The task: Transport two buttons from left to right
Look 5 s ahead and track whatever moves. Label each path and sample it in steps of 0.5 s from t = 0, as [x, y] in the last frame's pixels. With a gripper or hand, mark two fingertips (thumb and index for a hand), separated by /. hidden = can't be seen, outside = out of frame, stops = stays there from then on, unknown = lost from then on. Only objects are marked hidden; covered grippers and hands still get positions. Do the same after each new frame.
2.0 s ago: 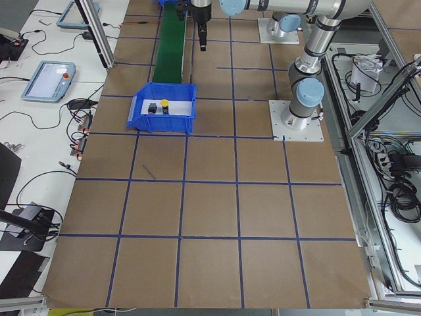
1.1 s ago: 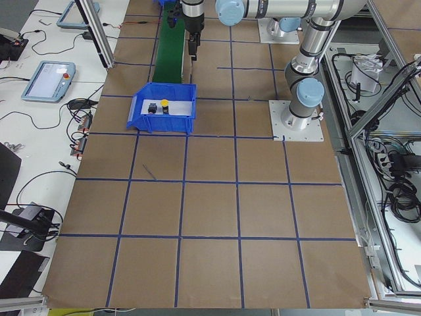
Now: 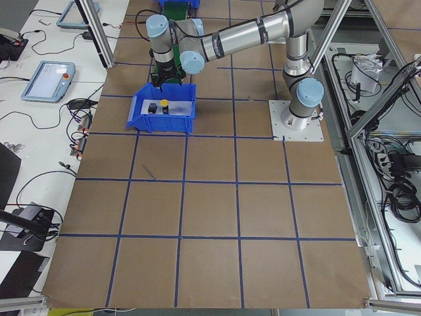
yellow push button: [165, 107] [165, 107] [165, 107] [165, 102] [166, 87] [167, 72] [167, 66] [166, 68] [166, 68] hidden hidden
human hand: outside outside [12, 38]/[20, 34] [12, 34]/[18, 32] [8, 29]/[13, 27] [5, 24]/[9, 23] [4, 24]/[8, 22] [5, 27]/[10, 25] [5, 28]/[11, 26] stops
robot's left gripper: [163, 91]/[180, 86] [158, 99]/[175, 98] [157, 104]/[174, 103] [158, 106]/[172, 105] [157, 100]/[165, 100] [160, 73]/[168, 73] [165, 64]/[173, 64] [162, 66]/[170, 67] [162, 68]/[170, 69] [157, 65]/[174, 66] [149, 92]/[167, 92]

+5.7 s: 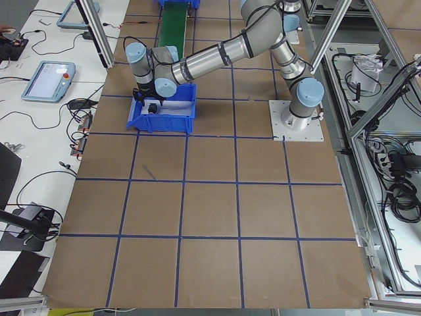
red push button with black body: [153, 109] [153, 109] [153, 107] [158, 93] [162, 80] [164, 72] [163, 74] [164, 77] stops
robot's left gripper: [145, 105]/[162, 105] [147, 107]/[163, 107] [149, 109]/[158, 108] [151, 91]/[159, 91] [162, 68]/[170, 68] [162, 69]/[170, 69] [160, 71]/[167, 71] [162, 76]/[169, 76] [162, 76]/[169, 76] [163, 77]/[170, 76] [159, 69]/[175, 68]
robot's right gripper: outside outside outside [192, 8]/[182, 1] [188, 15]/[175, 10] [186, 17]/[173, 12] [186, 18]/[173, 14] [186, 18]/[173, 13] [186, 17]/[172, 12] [186, 18]/[173, 14] [186, 21]/[172, 18]

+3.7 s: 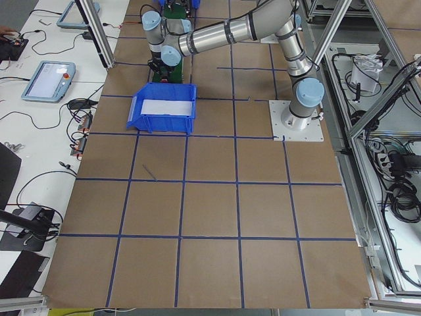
yellow push button: hidden hidden hidden hidden [169, 46] [169, 44] [170, 43] [170, 42] [170, 40] stops
red push button with black body: [164, 78] [165, 78] [165, 77] [166, 77] [166, 75] [166, 74] [166, 72] [166, 71] [166, 69] stops
robot's left gripper: [162, 76]/[169, 76] [162, 77]/[169, 76] [162, 77]/[171, 76] [164, 61]/[181, 59] [191, 50]/[205, 40] [200, 52]/[204, 39] [200, 53]/[204, 40] stops
robot's right gripper: [186, 17]/[173, 13] [186, 17]/[172, 12] [187, 19]/[173, 15] [186, 22]/[171, 19] [184, 25]/[169, 22] [181, 35]/[166, 32] [179, 41]/[165, 38] [179, 35]/[164, 32] [188, 10]/[174, 6] outside outside

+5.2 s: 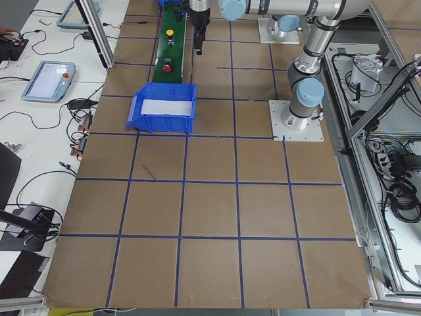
yellow push button: [170, 37] [170, 35] [170, 34] [171, 33] [171, 31] [171, 30] [171, 29] [172, 27] [172, 26] stops
red push button with black body: [167, 65] [167, 64] [168, 62] [168, 61] [168, 59] [168, 58] [168, 56] [168, 54] [169, 53] stops
human hand: [11, 34]/[18, 32] [10, 33]/[18, 31] [10, 32]/[17, 30] outside outside outside outside outside outside outside [13, 44]/[18, 42]
robot's right gripper: outside outside outside outside outside outside outside outside outside outside [186, 3]/outside

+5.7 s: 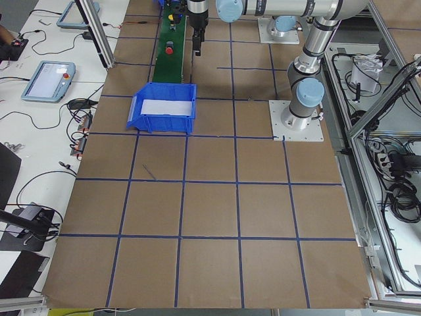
yellow push button: [172, 22] [172, 20] [172, 18] [172, 10] [171, 3] hidden hidden hidden hidden hidden hidden
red push button with black body: [169, 48] [169, 46] [170, 45] [170, 43] [170, 42] [170, 41] [170, 39] [170, 38] [171, 36] stops
robot's right gripper: [185, 11]/[172, 10] [180, 17]/[166, 16] [180, 20]/[167, 18] [177, 21]/[171, 20] outside outside outside outside outside outside [180, 3]/[165, 4]

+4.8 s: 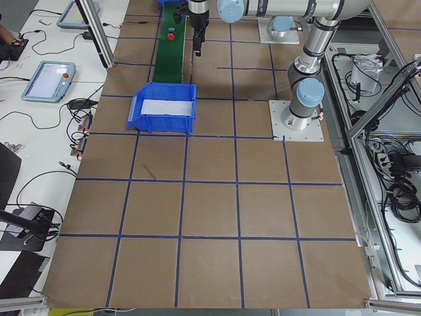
red push button with black body: [171, 34] [171, 33] [171, 31] [171, 30] [172, 28] [171, 24] hidden hidden hidden hidden hidden
robot's right gripper: outside [180, 13]/[165, 14] [182, 22]/[167, 23] [182, 25]/[168, 25] [181, 26]/[169, 26] [175, 21]/[170, 20] outside outside outside outside outside

